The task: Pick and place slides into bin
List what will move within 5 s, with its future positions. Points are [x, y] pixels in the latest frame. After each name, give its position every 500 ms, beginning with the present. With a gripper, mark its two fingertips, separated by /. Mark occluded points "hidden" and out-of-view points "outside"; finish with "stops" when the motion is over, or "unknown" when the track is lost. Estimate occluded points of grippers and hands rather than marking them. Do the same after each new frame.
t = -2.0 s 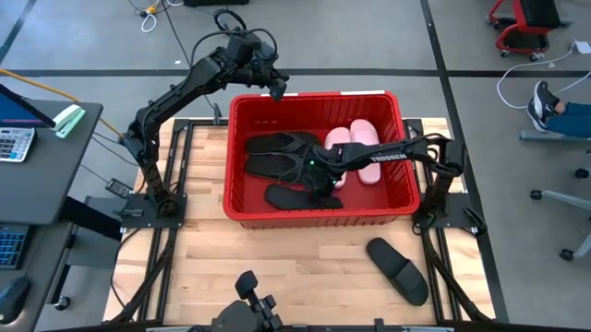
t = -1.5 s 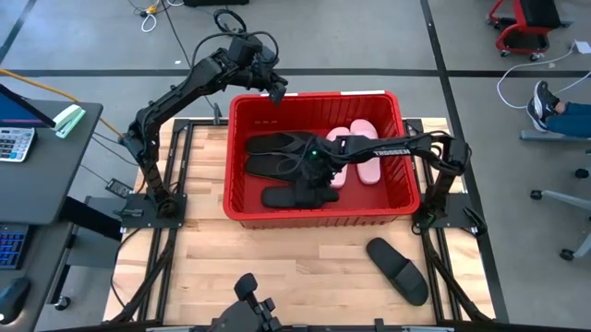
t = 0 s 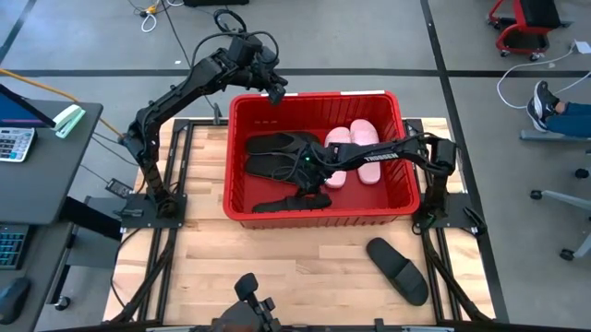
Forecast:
robot's left gripper: [287, 81]/[288, 82] [288, 80]/[288, 81] [290, 81]/[292, 83] [295, 89]/[297, 92] [299, 97]/[301, 99] [299, 107]/[301, 109] [302, 115]/[303, 118] [304, 121]/[306, 124] [310, 134]/[311, 136] [315, 139]/[317, 142] [322, 134]/[323, 137]
robot's right gripper: [295, 196]/[295, 196] [303, 165]/[303, 164] [356, 168]/[356, 165] [400, 213]/[399, 209] [411, 253]/[408, 249] [404, 253]/[402, 247] [400, 282]/[396, 277] [409, 283]/[405, 277] [412, 287]/[408, 282] [401, 283]/[398, 278] [398, 282]/[395, 276]

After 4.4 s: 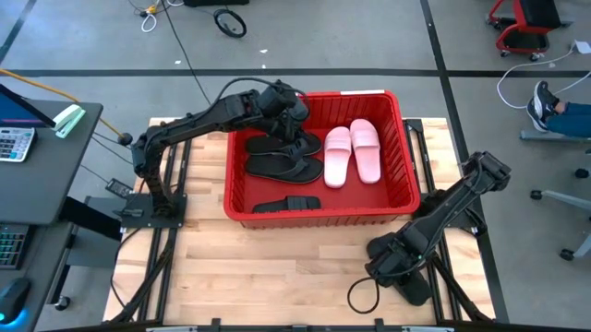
black slide sandal: [398, 271] [398, 271] [398, 271] [398, 271] [398, 271] [402, 276] [405, 280] [406, 278] [401, 227] [379, 186] [357, 145]
robot's left gripper: [313, 140]/[315, 142] [321, 135]/[322, 138] [322, 134]/[323, 137] [322, 134]/[323, 137] [322, 134]/[323, 137] [323, 134]/[324, 136] [322, 134]/[324, 137] [325, 130]/[327, 133] [326, 130]/[327, 133] [326, 132]/[327, 134] [319, 136]/[319, 137]
robot's right gripper: [403, 285]/[400, 279] [399, 281]/[396, 276] [396, 281]/[392, 275] [396, 288]/[387, 275] [403, 290]/[396, 277] [410, 293]/[401, 282] [409, 290]/[408, 289] [424, 306]/[423, 306] [392, 235]/[391, 235] [350, 153]/[350, 153] [348, 158]/[348, 158]

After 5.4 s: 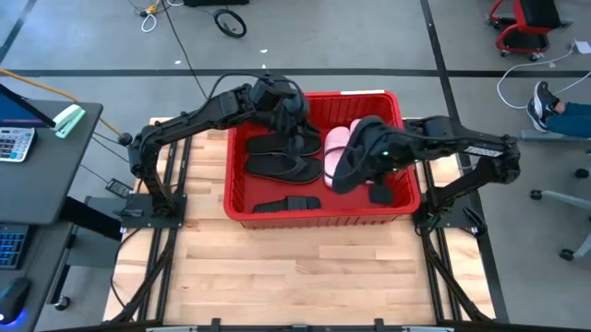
black slide sandal: [356, 155] [348, 162] [344, 169] [348, 164] [349, 161] [347, 162] [345, 163] [344, 165] [344, 164] [346, 157] [339, 157]
robot's left gripper: [320, 134]/[321, 138] [338, 131]/[340, 144] [346, 130]/[349, 142] [343, 128]/[348, 143] [339, 120]/[346, 135] [340, 120]/[347, 135] [342, 123]/[348, 137] [342, 121]/[348, 137] [342, 125]/[348, 142] [339, 132]/[345, 150] [345, 131]/[349, 147]
robot's right gripper: [354, 178]/[354, 177] [345, 184]/[345, 184] [339, 191]/[338, 190] [344, 191]/[344, 191] [341, 184]/[341, 183] [335, 184]/[335, 183] [336, 184]/[336, 183] [336, 184]/[336, 183] [336, 184]/[336, 183] [335, 175]/[335, 175] [327, 179]/[327, 178]

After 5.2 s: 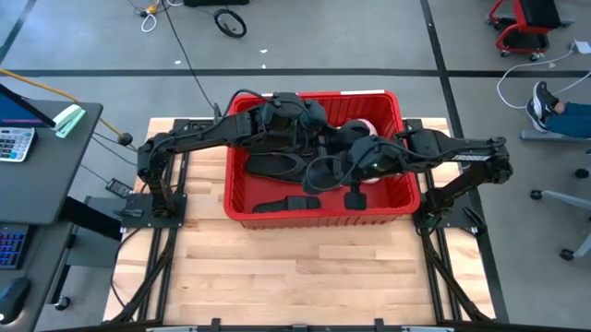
black slide sandal: [336, 158] [330, 160] [321, 158] [344, 111] [346, 88] [343, 70] [344, 77] [344, 82] [352, 105] [361, 129] [365, 147]
robot's left gripper: [346, 134]/[348, 142] [343, 140]/[344, 145] [331, 135]/[334, 138] [341, 93]/[344, 95] [332, 48]/[335, 51] [329, 45]/[331, 49] [332, 52]/[333, 56] [330, 56]/[330, 61] [331, 62]/[331, 67] [329, 46]/[330, 64] [352, 110]/[350, 121]
robot's right gripper: [326, 177]/[326, 175] [325, 177]/[326, 170] [345, 179]/[347, 168] [361, 133]/[368, 125] [384, 106]/[390, 100] [365, 109]/[370, 102] [372, 111]/[376, 103] [369, 120]/[372, 111] [356, 124]/[357, 120] [382, 149]/[383, 146] [395, 171]/[395, 167]

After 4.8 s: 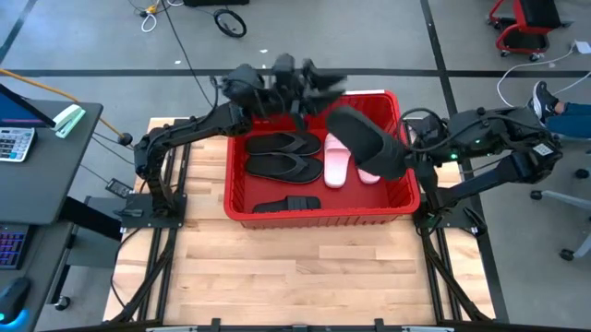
black slide sandal: [366, 143] [363, 154] [360, 166] [358, 172] [357, 173] [352, 175] [347, 152] [350, 167] [353, 174] [355, 178] [357, 182]
robot's left gripper: [345, 72]/[344, 87] [350, 122]/[348, 132] [343, 139]/[342, 149] [339, 152]/[337, 163] [339, 159]/[338, 166] [335, 160]/[335, 164] [332, 133]/[335, 134] [343, 162]/[346, 162] [342, 170]/[345, 170] [336, 176]/[346, 177] [331, 165]/[342, 165]
robot's right gripper: [391, 162]/[391, 159] [395, 177]/[396, 174] [395, 181]/[395, 177] [390, 184]/[391, 181] [390, 185]/[391, 181] [386, 182]/[388, 173] [389, 172]/[392, 161] [389, 166]/[393, 155] stops

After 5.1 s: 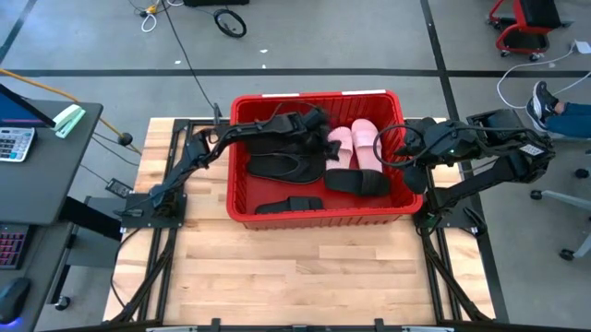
robot's left gripper: [329, 160]/[340, 160] [323, 144]/[332, 142] [351, 102]/[350, 108] [251, 87]/[255, 98] [206, 86]/[213, 97] [203, 103]/[210, 112] [225, 133]/[228, 142] [226, 150]/[229, 157] stops
robot's right gripper: [390, 166]/[393, 156] [389, 164]/[393, 154] [380, 159]/[383, 148] [393, 151]/[395, 139] [419, 141]/[421, 129] [410, 158]/[411, 148] [397, 176]/[396, 166] [397, 181]/[396, 171] [395, 181]/[394, 171] [385, 190]/[383, 179] [382, 193]/[380, 183]

